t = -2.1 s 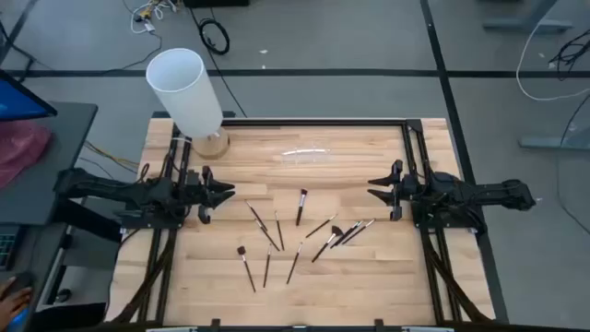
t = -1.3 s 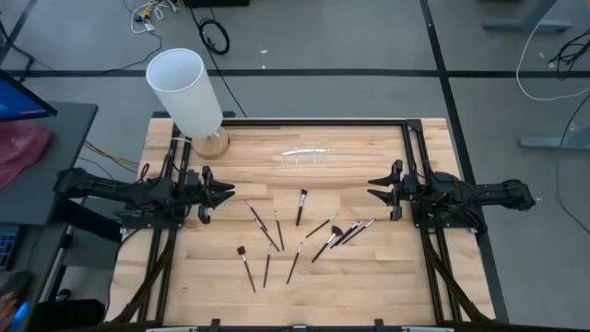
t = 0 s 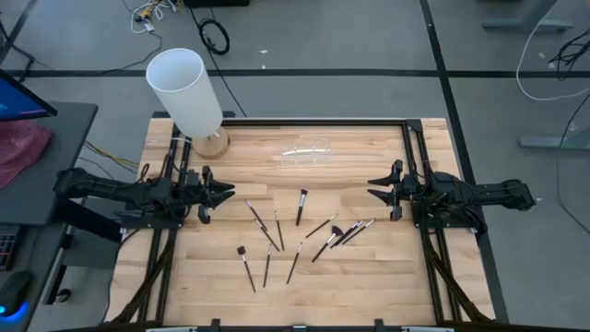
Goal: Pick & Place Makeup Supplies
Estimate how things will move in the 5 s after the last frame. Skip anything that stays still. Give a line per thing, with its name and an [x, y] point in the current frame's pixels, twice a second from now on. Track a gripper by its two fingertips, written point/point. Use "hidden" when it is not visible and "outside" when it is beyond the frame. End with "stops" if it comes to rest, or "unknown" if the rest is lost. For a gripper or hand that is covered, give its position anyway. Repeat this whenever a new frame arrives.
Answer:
robot's left gripper: [235, 187]/[235, 193] [235, 187]/[235, 193] [235, 187]/[235, 193] [235, 187]/[235, 193] [235, 187]/[235, 193] [235, 187]/[235, 193] [231, 172]/[232, 177] [233, 178]/[233, 183] [237, 182]/[238, 187] [241, 201]/[240, 207] [243, 198]/[243, 204]

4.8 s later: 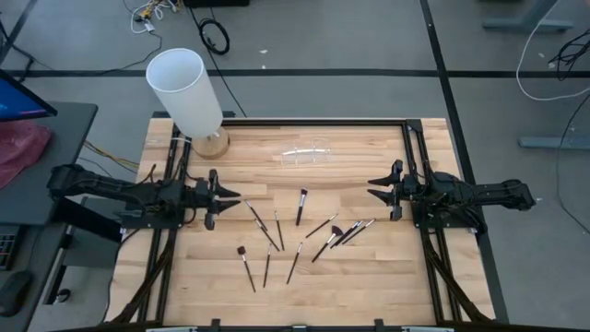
robot's left gripper: [241, 196]/[241, 202] [246, 200]/[246, 206] [259, 209]/[258, 215] [262, 204]/[260, 210] [262, 204]/[260, 210] [259, 212]/[257, 218] [261, 216]/[260, 220] [258, 208]/[257, 211] [256, 213]/[254, 217] [261, 214]/[259, 217] [262, 213]/[262, 214]

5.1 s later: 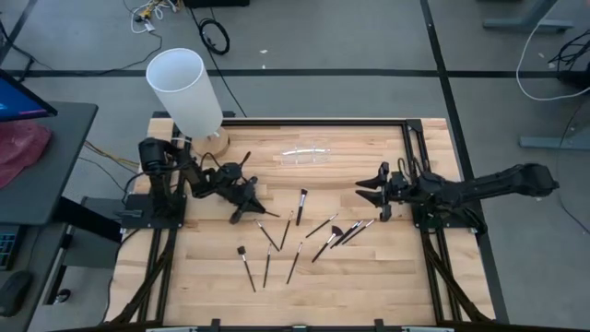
thin black makeup brush: [262, 211] [277, 207] [280, 206] [280, 205] [280, 205] [283, 200] [291, 190] [301, 182] [310, 174] stops
robot's left gripper: [264, 211]/[264, 212] [281, 208]/[281, 209] [283, 206]/[282, 207] [283, 206]/[283, 207] [284, 206]/[284, 207] [289, 196]/[289, 200] [289, 198]/[288, 204] [289, 190]/[289, 196] [299, 176]/[300, 182] [310, 176]/[311, 182] [310, 170]/[311, 175]
robot's right gripper: [354, 192]/[355, 184] [318, 201]/[320, 194] [292, 204]/[294, 197] [287, 210]/[288, 203] [290, 209]/[290, 206] [290, 206]/[290, 205] [300, 181]/[300, 180] [333, 161]/[333, 161] [326, 175]/[326, 174] [317, 177]/[317, 176] [316, 181]/[316, 180]

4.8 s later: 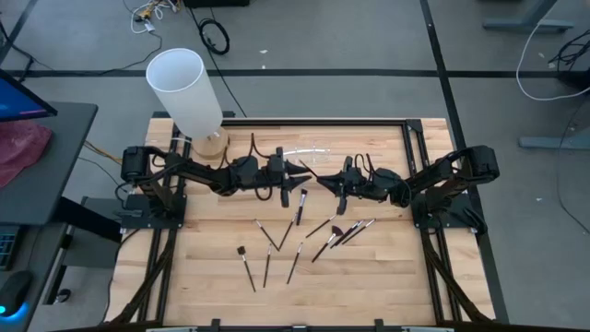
thin black makeup brush: [313, 173] [312, 174] [309, 175] [303, 163] [297, 151] [290, 144] [286, 144] stops
robot's left gripper: [310, 171]/[311, 177] [310, 168]/[311, 173] [311, 171]/[311, 172] [309, 165]/[310, 166] [296, 146]/[297, 147] [291, 138]/[292, 139] [287, 141]/[288, 142] [286, 143]/[288, 145] [286, 151]/[290, 157] [288, 190]/[290, 198] [290, 197]/[292, 205]
robot's right gripper: [316, 180]/[317, 180] [316, 182]/[316, 181] [316, 183]/[316, 181] [321, 185]/[323, 180] [322, 187]/[325, 181] [322, 187]/[325, 181] [322, 187]/[325, 181] [322, 187]/[325, 181] [322, 188]/[324, 182] [317, 203]/[317, 196] [321, 225]/[320, 217]

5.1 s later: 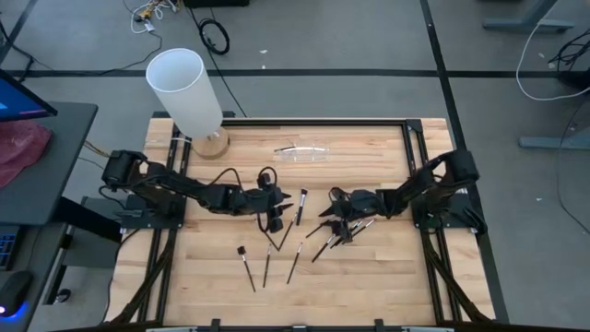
thin black makeup brush: [321, 226] [320, 226] [321, 226] [320, 224] [320, 225] [321, 225] [320, 221] [320, 222] [315, 220] [309, 218] [307, 218]
robot's left gripper: [291, 197]/[293, 205] [292, 199]/[294, 206] [292, 199]/[294, 206] [292, 199]/[294, 206] [292, 199]/[294, 206] [292, 201]/[294, 208] [293, 202]/[294, 209] [301, 211]/[301, 219] [304, 215]/[305, 222] [298, 216]/[300, 223] [297, 215]/[298, 221]
robot's right gripper: [320, 225]/[319, 217] [320, 227]/[319, 221] [315, 224]/[314, 218] [318, 228]/[317, 224] [316, 225]/[315, 218] [319, 227]/[317, 219] [320, 227]/[318, 222] [316, 224]/[316, 224] [306, 222]/[306, 222] [303, 219]/[302, 219] [302, 219]/[302, 219]

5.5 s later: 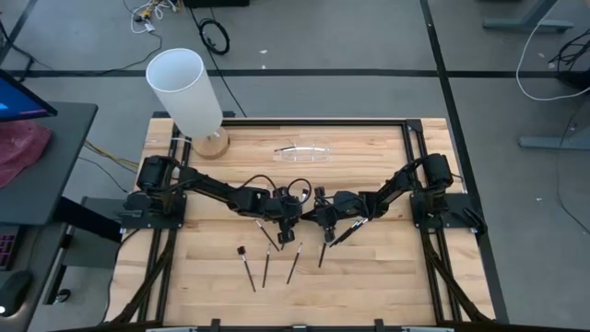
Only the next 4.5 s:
thin black makeup brush: [307, 218] [307, 217] [306, 207] [314, 196] [319, 189] [321, 189] [321, 192] [321, 195] stops
robot's left gripper: [297, 216]/[298, 221] [298, 217]/[298, 218] [298, 211]/[298, 212] [304, 180]/[304, 181] [322, 188]/[323, 189] [322, 189]/[322, 190] [323, 192]/[323, 193] [322, 194]/[322, 195] stops
robot's right gripper: [301, 219]/[301, 218] [301, 219]/[300, 217] [298, 207]/[298, 203] [330, 205]/[330, 202] [334, 194]/[334, 190] [331, 199]/[331, 190] [329, 198]/[329, 189] [331, 202]/[331, 194] stops

